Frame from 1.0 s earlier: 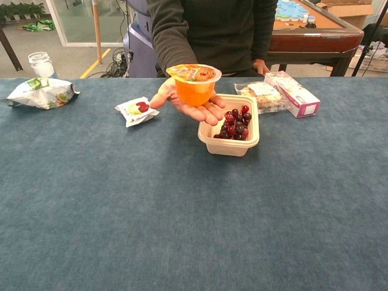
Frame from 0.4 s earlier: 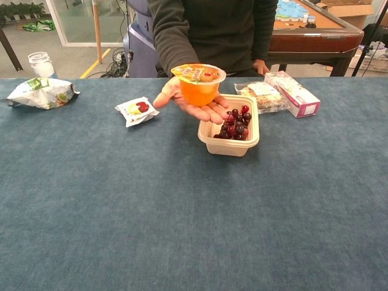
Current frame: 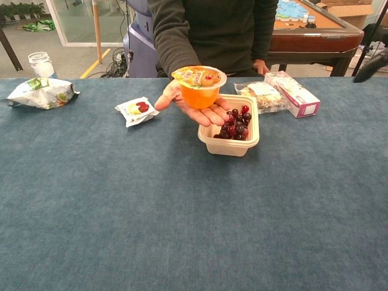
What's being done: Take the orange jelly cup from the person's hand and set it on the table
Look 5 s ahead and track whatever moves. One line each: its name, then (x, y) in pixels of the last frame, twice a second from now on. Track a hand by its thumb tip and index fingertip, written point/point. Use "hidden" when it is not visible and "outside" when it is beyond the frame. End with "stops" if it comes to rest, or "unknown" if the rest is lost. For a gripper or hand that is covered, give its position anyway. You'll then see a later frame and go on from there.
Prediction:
orange jelly cup: (199, 86) (199, 88) (199, 89) (198, 88) (211, 79) (267, 66) (305, 103) (305, 130) (301, 133) (301, 134) (296, 135)
white and black robot hand: (387, 130)/(355, 81) (287, 116)/(240, 56) (216, 107)/(179, 53) (191, 106)/(163, 64) (199, 91)/(186, 77) (253, 78)/(239, 63) (292, 115)/(278, 102) (298, 140)/(278, 120) (315, 131)/(286, 98) (360, 105)/(326, 65) outside
human hand on the left: (156, 109)/(208, 125) (156, 110)/(208, 127) (156, 112)/(207, 127) (153, 111)/(204, 124) (153, 110)/(205, 117) (153, 105)/(206, 113) (147, 104)/(199, 112) (145, 103)/(195, 108) (147, 101)/(191, 104) (148, 100)/(189, 101) (147, 98)/(188, 99)

